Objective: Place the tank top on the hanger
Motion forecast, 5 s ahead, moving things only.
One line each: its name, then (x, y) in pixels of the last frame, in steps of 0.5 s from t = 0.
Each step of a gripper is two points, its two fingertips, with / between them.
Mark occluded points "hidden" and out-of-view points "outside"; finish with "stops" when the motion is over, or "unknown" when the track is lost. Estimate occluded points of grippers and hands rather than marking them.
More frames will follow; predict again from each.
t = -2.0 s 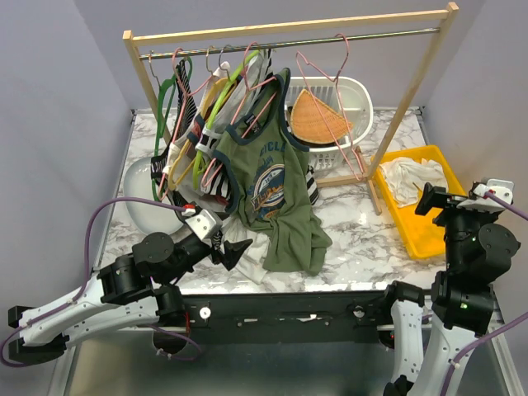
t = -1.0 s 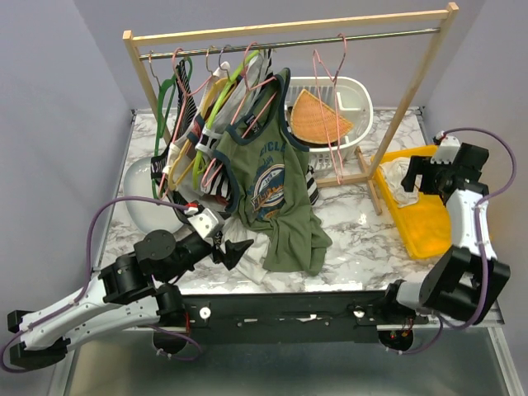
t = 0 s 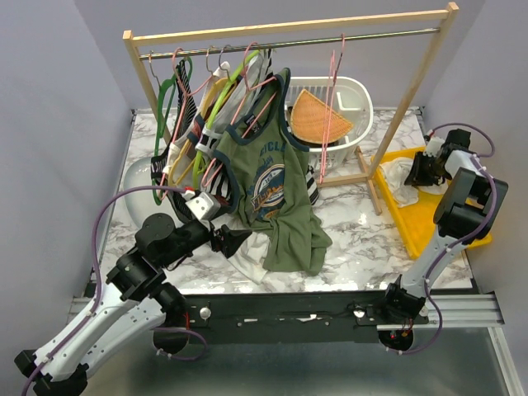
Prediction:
white tank top: (411, 179) (412, 177) (421, 179) (340, 215) (336, 226) (335, 229) (335, 229) (335, 229) (331, 240) (315, 271) (304, 271)
robot's left gripper: (232, 207)/(252, 230) (232, 207)/(251, 230) (235, 208)/(253, 231) (245, 215)/(259, 240) (261, 231)/(268, 258) (310, 276)/(317, 308) (340, 266)/(344, 284) (335, 263)/(336, 264) (341, 241)/(341, 241) (313, 219)/(313, 219) (267, 223)/(279, 230)
robot's right gripper: (406, 183)/(410, 184) (425, 160)/(425, 160) (444, 126)/(444, 126) (358, 197)/(358, 197) (344, 216)/(359, 200) (357, 207)/(376, 196) (359, 205)/(379, 194) (360, 204)/(379, 194) (360, 204)/(380, 194) (360, 204)/(380, 195) (353, 217)/(367, 202)

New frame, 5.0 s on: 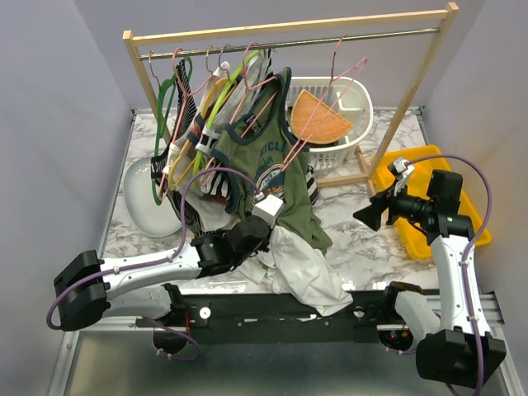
white tank top: (304, 271) (304, 271) (304, 270) (306, 266) (320, 244) stops
robot's left gripper: (271, 226)/(273, 227) (265, 223)/(283, 240) (253, 245)/(269, 261) (259, 257)/(273, 274) (279, 274)/(290, 295) (289, 275)/(304, 288) (292, 267)/(301, 267) (283, 271)/(294, 268) (282, 266)/(292, 262) (286, 263)/(286, 263) (283, 271)/(297, 267)
robot's right gripper: (354, 213)/(370, 199) (332, 272)/(329, 247) (332, 292)/(328, 278) (331, 268)/(331, 268) (359, 215)/(372, 201) (340, 249)/(344, 225) (336, 256)/(337, 234) (335, 255)/(337, 233) (335, 255)/(337, 233) (335, 255)/(337, 233) (332, 272)/(328, 247)

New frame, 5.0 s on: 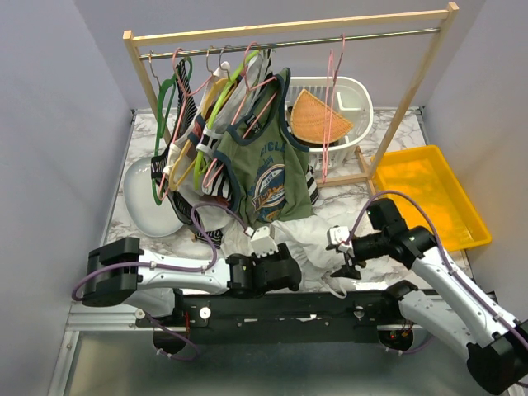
pink wire hanger: (330, 107) (331, 107) (330, 107) (332, 107) (332, 107) (332, 107) (333, 107) (333, 106) (333, 106) (335, 101) (345, 91)
robot's left gripper: (283, 272)/(298, 268) (282, 274)/(299, 267) (291, 267)/(293, 265) (288, 262)/(288, 262) (278, 251)/(278, 251) (275, 250)/(275, 250) (265, 247)/(282, 255) (266, 255)/(281, 269) (265, 267)/(279, 283) (271, 283)/(284, 303) (275, 282)/(287, 303)
robot's right gripper: (331, 274)/(327, 249) (326, 267)/(323, 249) (325, 266)/(323, 248) (325, 265)/(323, 252) (329, 250)/(329, 250) (359, 209)/(359, 209) (364, 206)/(384, 188) (356, 201)/(374, 172) (340, 158)/(358, 138) (340, 142)/(349, 137) (365, 133)/(365, 133)

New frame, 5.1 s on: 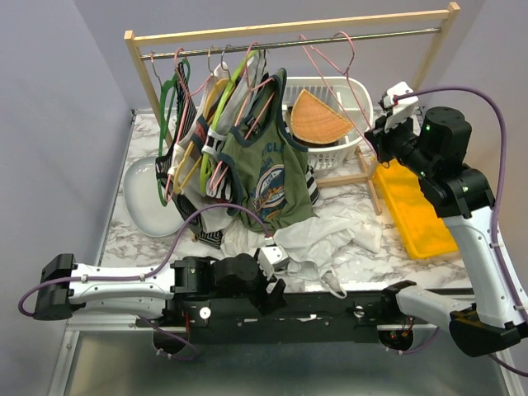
pink wire hanger: (346, 90) (338, 139) (322, 219) (317, 234) (318, 235) (318, 232) (318, 230) (317, 231) (313, 237) (308, 240) (306, 241)
robot's left gripper: (275, 282)/(287, 303) (274, 276)/(287, 298) (265, 275)/(278, 286) (258, 255)/(271, 261) (267, 252)/(272, 254) (265, 247)/(267, 248) (260, 247)/(267, 251) (263, 244)/(263, 244) (255, 227)/(255, 227) (255, 221)/(255, 221) (259, 225)/(259, 225)
robot's right gripper: (367, 132)/(367, 132) (385, 173)/(385, 173) (377, 249)/(377, 249) (374, 254)/(374, 254) (374, 258)/(374, 258) (375, 258)/(375, 258) (379, 256)/(379, 256) (379, 255)/(379, 255) (371, 256)/(371, 256) (366, 257)/(366, 257) (363, 257)/(363, 257)

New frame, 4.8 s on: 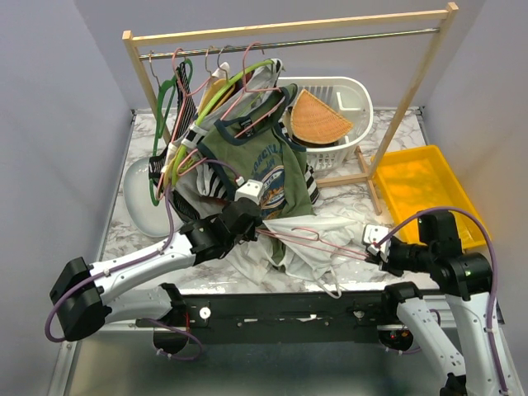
white tank top: (318, 243) (318, 243) (322, 241) (323, 239) (323, 239) (323, 238) stops
pink wire hanger: (307, 240) (305, 242) (301, 235) (298, 234) (295, 236) (296, 231) (299, 230) (300, 219) (299, 201) (305, 188) (310, 183)
robot's left gripper: (255, 222)/(255, 222) (270, 229)/(270, 229) (285, 216)/(296, 223) (260, 216)/(274, 241) (255, 227)/(264, 256) (268, 216)/(273, 245) (278, 226)/(279, 228) (278, 234)/(278, 234) (278, 217)/(278, 217) (286, 204)/(286, 204) (293, 199)/(293, 199)
robot's right gripper: (365, 257)/(365, 257) (362, 256)/(362, 256) (360, 245)/(360, 245) (356, 245)/(356, 245) (355, 246)/(355, 246) (354, 234)/(354, 234) (354, 233)/(354, 233) (352, 245)/(356, 217) (351, 258)/(356, 223) (331, 267)/(330, 243) (317, 286)/(303, 265)

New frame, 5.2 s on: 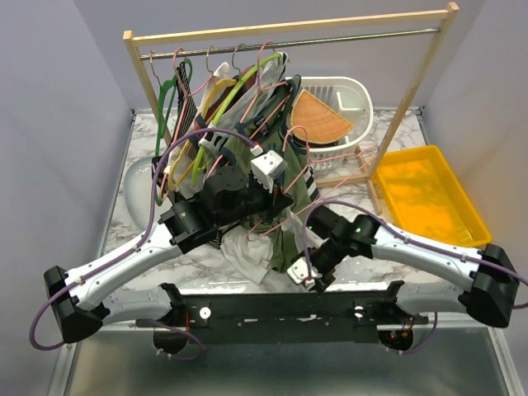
white tank top: (324, 233) (324, 234) (322, 235) (318, 236) (317, 232) (318, 230) (314, 235) (315, 235) (311, 233) (311, 236) (307, 242)
pink wire hanger: (312, 182) (310, 183) (303, 189) (294, 199) (289, 211) (288, 221) (287, 230) (286, 232) (273, 226) (276, 231) (277, 238)
robot's left gripper: (293, 199)/(293, 199) (293, 199)/(293, 199) (280, 205)/(280, 205) (273, 218)/(273, 218) (263, 231)/(263, 231) (262, 237)/(262, 237) (261, 246)/(261, 246) (258, 248)/(258, 248) (248, 244)/(248, 244) (252, 250)/(252, 250) (252, 257)/(252, 257)
robot's right gripper: (309, 289)/(295, 273) (303, 272)/(303, 272) (323, 256)/(323, 256) (355, 231)/(355, 231) (373, 203)/(373, 203) (381, 193)/(381, 193) (382, 193)/(382, 193) (379, 200)/(379, 200) (377, 206)/(377, 206) (371, 209)/(371, 209) (368, 213)/(368, 213)

